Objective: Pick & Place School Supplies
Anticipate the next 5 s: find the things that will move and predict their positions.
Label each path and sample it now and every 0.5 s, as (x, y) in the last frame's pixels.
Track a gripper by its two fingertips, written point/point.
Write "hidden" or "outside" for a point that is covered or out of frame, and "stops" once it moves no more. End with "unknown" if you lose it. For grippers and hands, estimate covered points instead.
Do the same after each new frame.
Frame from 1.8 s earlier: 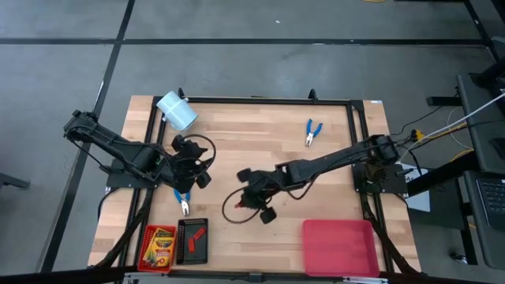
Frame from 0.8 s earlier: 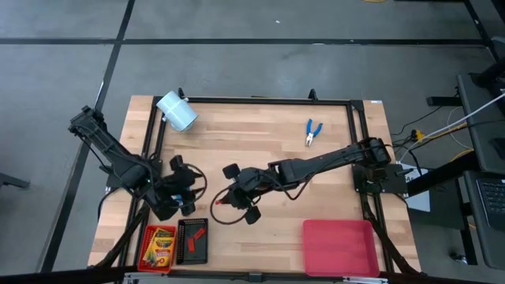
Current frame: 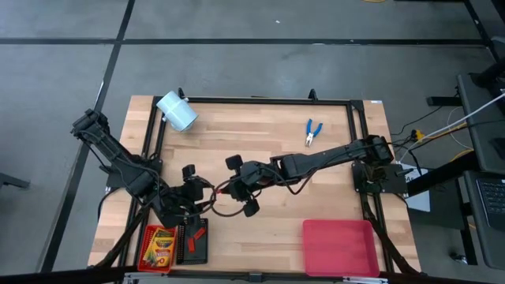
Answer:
small red block: (221, 191) (220, 191) (220, 192) (210, 206) (200, 222) (193, 238) stops
robot's left gripper: (215, 187)/(216, 199) (217, 185)/(218, 197) (220, 192)/(220, 193) (215, 193)/(215, 194) (187, 225)/(187, 225) (186, 228)/(184, 237) (191, 195)/(191, 209) (193, 191)/(194, 203) stops
robot's right gripper: (222, 192)/(222, 191) (222, 192)/(222, 191) (222, 192)/(222, 191) (222, 194)/(220, 187) (242, 199)/(240, 193) (249, 201)/(247, 196) (269, 189)/(268, 184) (268, 186)/(267, 181) (269, 186)/(268, 182) (267, 182)/(267, 178) (268, 179)/(267, 175)

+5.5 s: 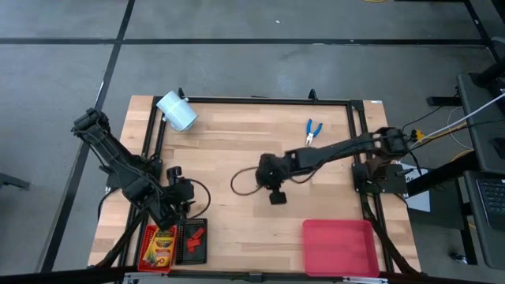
small red block: hidden hidden (245, 152) (245, 150) (246, 149) (216, 187) (186, 228) (187, 244) (189, 249) stops
robot's left gripper: (193, 189)/(195, 201) (221, 150)/(224, 163) (247, 144)/(248, 156) (248, 148)/(249, 152) (247, 147)/(247, 148) (224, 164)/(224, 165) (191, 226)/(191, 226) (188, 232)/(188, 239) (177, 184)/(186, 190) (182, 191)/(190, 192) (190, 191)/(196, 193)
robot's right gripper: (262, 186)/(261, 185) (246, 154)/(246, 152) (245, 152)/(245, 151) (245, 152)/(245, 151) (245, 147)/(246, 141) (250, 149)/(252, 137) (257, 156)/(258, 146) (264, 164)/(265, 154) stops

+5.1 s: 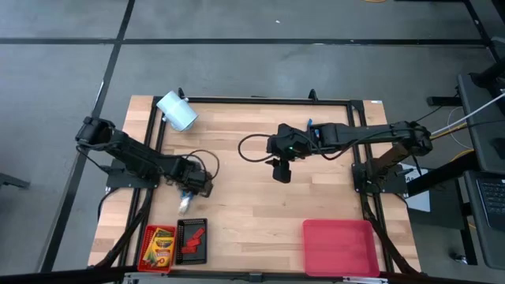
blue-handled pliers: (185, 197) (241, 155) (255, 157) (270, 153) (271, 147) (271, 145) (274, 151) (312, 200) (342, 235) hidden hidden
robot's left gripper: (194, 190)/(197, 191) (244, 153)/(244, 154) (254, 152)/(253, 153) (271, 151)/(270, 152) (272, 143)/(271, 144) (273, 142)/(272, 143) (266, 134)/(259, 140) (223, 157)/(224, 161) (224, 154)/(225, 156) (227, 154)/(228, 156) (227, 157)/(228, 159)
robot's right gripper: (266, 163)/(268, 153) (277, 145)/(279, 135) (275, 141)/(275, 135) (273, 140)/(274, 133) (273, 139)/(274, 133) (272, 136)/(272, 134) (272, 138)/(272, 137) (303, 189)/(303, 188) (337, 223)/(337, 221) (340, 235)/(340, 233) (340, 244)/(342, 232)

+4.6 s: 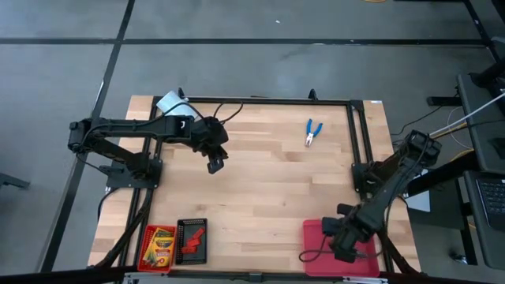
blue-handled pliers: (312, 133) (312, 133) (312, 133) (312, 133) (312, 133) (311, 133) (311, 133) (310, 133) (309, 133) (308, 145) (318, 178)
robot's left gripper: (227, 155)/(228, 157) (227, 157)/(228, 160) (229, 152)/(230, 154) (233, 148)/(234, 150) (229, 150)/(230, 153) (219, 157)/(219, 159) (207, 152)/(207, 153) (202, 156)/(202, 156) (200, 152)/(200, 152) stops
robot's right gripper: (340, 238)/(340, 236) (333, 242)/(336, 230) (326, 142)/(333, 143) (320, 125)/(327, 126) (316, 127)/(323, 128) (318, 133)/(325, 134) (316, 131)/(323, 133) (312, 129)/(319, 131) (313, 133)/(315, 133) (301, 133)/(303, 132) (316, 179)/(316, 178)

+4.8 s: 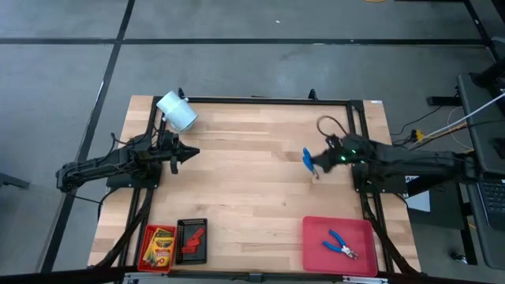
blue-handled pliers: (339, 245) (339, 245) (339, 245) (339, 245) (336, 233) (331, 220) (328, 211) (330, 216) (335, 231) (336, 241) (337, 243)
blue-handled pliers: (310, 163) (329, 202) (340, 232) (335, 239) (333, 225) (328, 211) (324, 202) (326, 207) (331, 221) (333, 231) (334, 233)
pink plastic tray: (339, 246) (339, 246) (339, 246) (339, 246) (341, 234) (335, 221) (329, 211) (331, 216) (336, 232) (338, 244) (339, 246)
robot's right gripper: (307, 159)/(308, 159) (325, 201)/(325, 200) (338, 233)/(337, 232) (339, 235)/(337, 229) (335, 231)/(332, 223) (303, 194)/(300, 185) (303, 166)/(305, 160) (313, 189)/(313, 189) (317, 202)/(317, 202) (322, 215)/(322, 215) (325, 218)/(325, 218)

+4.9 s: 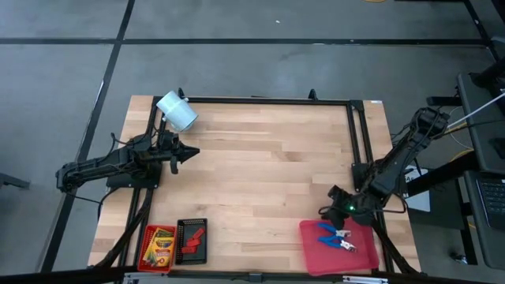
robot's right gripper: (324, 216)/(324, 216) (335, 210)/(335, 210) (311, 202)/(311, 202) (303, 190)/(303, 190) (308, 164)/(308, 164) (319, 162)/(319, 162) (320, 172)/(320, 172) (326, 181)/(326, 181) (322, 169)/(322, 169) (318, 167)/(318, 167) (317, 152)/(317, 150)

